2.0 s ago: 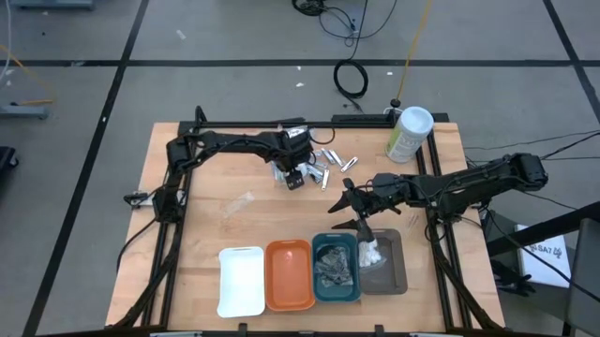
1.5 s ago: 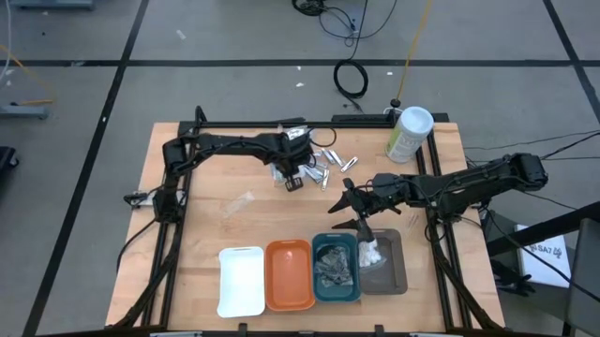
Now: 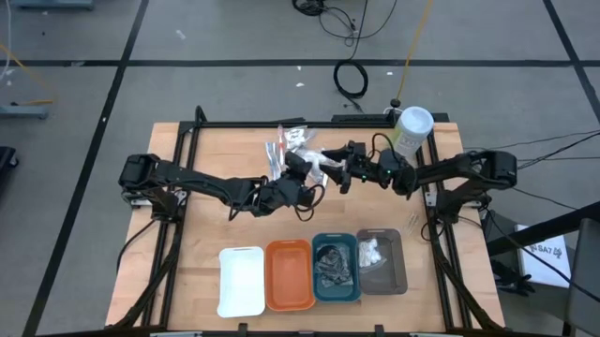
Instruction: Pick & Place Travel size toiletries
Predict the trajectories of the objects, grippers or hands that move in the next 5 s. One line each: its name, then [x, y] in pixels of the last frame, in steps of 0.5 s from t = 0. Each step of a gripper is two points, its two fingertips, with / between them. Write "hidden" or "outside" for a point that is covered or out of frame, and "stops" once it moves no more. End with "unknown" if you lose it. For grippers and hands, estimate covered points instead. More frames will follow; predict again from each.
small plastic bag of white cotton items: [314, 164] [316, 166] [317, 165] [326, 179] [369, 243] [379, 254] [381, 255] [382, 258] [380, 254] [377, 251] [377, 249]
robot's left gripper: [312, 162]/[312, 162] [312, 163]/[312, 163] [314, 168]/[315, 175] [284, 155]/[290, 179] [257, 137]/[268, 154] stops
robot's right gripper: [317, 166]/[319, 153] [314, 167]/[314, 156] [314, 163]/[314, 162] [321, 172]/[321, 170] [367, 244]/[366, 243] [380, 257]/[375, 254] [382, 257]/[375, 253] [380, 263]/[376, 258] [377, 244]/[378, 237] [368, 250]/[367, 243] [366, 252]/[364, 240]

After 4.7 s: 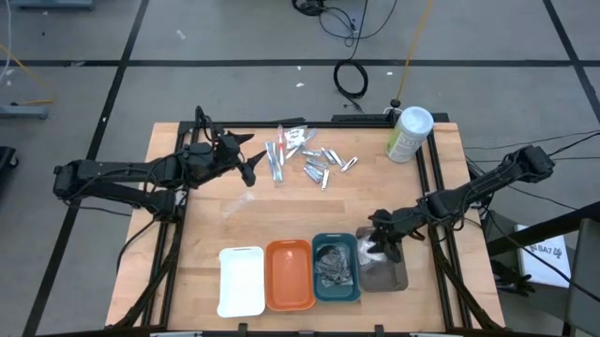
robot's left gripper: [256, 134]/[267, 149] [256, 134]/[267, 149] [264, 134]/[274, 146] [288, 130]/[299, 140] [293, 131]/[304, 139] [296, 134]/[306, 144] [293, 119]/[299, 135] [246, 126]/[252, 141] stops
robot's right gripper: [368, 251]/[367, 243] [372, 245]/[371, 234] [356, 197]/[359, 189] [349, 179]/[354, 170] [347, 182]/[355, 166] [348, 180]/[355, 166] [327, 156]/[333, 144] [295, 140]/[302, 131] [298, 143]/[305, 136] [297, 144]/[304, 137] [296, 144]/[298, 141]

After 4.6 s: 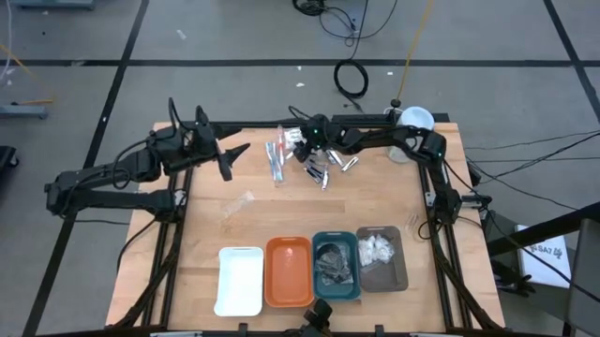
small plastic bag of white cotton items: [297, 137] [297, 138] [297, 141] [300, 152] [320, 177] [339, 202] [354, 228] [367, 254] [381, 280] stops
robot's right gripper: [296, 143]/[303, 136] [295, 144]/[298, 141] [298, 140]/[298, 139] [293, 145]/[293, 145] [308, 160]/[308, 160] [341, 195]/[341, 195] [386, 241]/[386, 241] [390, 262]/[390, 262] [391, 263]/[387, 258] [373, 224]/[372, 215] [377, 186]/[378, 178]

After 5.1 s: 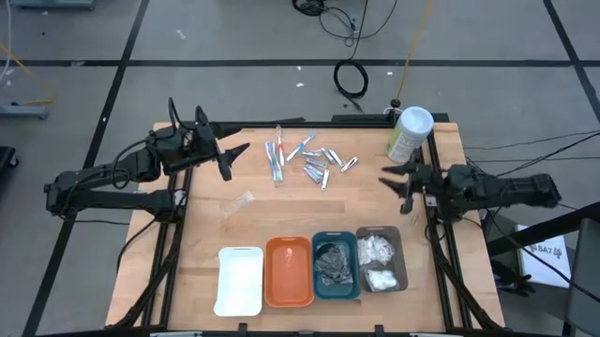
robot's left gripper: [243, 127]/[250, 142] [257, 140]/[264, 153] [261, 145]/[272, 152] [262, 153]/[273, 158] [259, 161]/[270, 166] [247, 164]/[254, 168] [256, 168]/[262, 171] [250, 167]/[261, 174] [249, 171]/[258, 175] [254, 170]/[254, 170] [255, 173]/[255, 173]
robot's right gripper: [380, 177]/[382, 169] [382, 165]/[386, 158] stops

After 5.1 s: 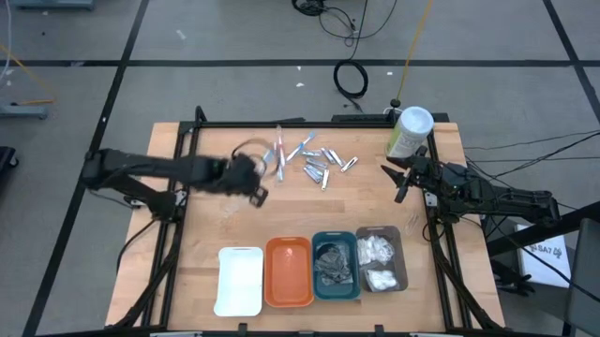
blue and white toothbrush: [263, 168] [252, 221] [244, 265] [244, 272] [245, 279] stops
robot's left gripper: [254, 182]/[254, 182] [249, 245]/[249, 245] [241, 277]/[241, 277] [234, 276]/[243, 281] [245, 222]/[256, 235] [288, 168]/[300, 177] [274, 160]/[288, 165] [270, 170]/[284, 174] [265, 169]/[278, 173] [272, 170]/[275, 171] [269, 165]/[271, 166]

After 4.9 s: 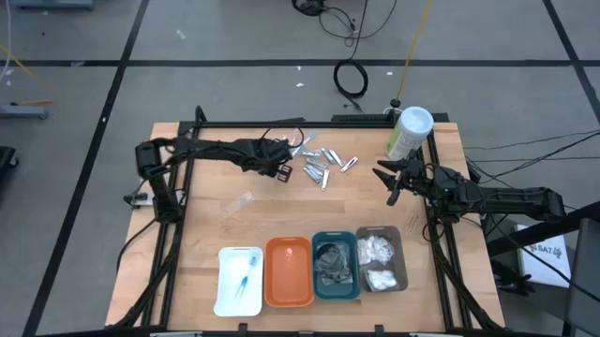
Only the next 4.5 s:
teal and white toothbrush: hidden [277, 166] [259, 241] [254, 255] [249, 270] [245, 280] stops
robot's left gripper: [269, 167]/[272, 168] [265, 183]/[267, 185] [253, 262]/[255, 263] [235, 293]/[239, 293] [233, 293]/[244, 296] [246, 249]/[255, 264] [257, 160]/[270, 172] [273, 141]/[285, 149] [278, 152]/[289, 159] [275, 158]/[286, 164]

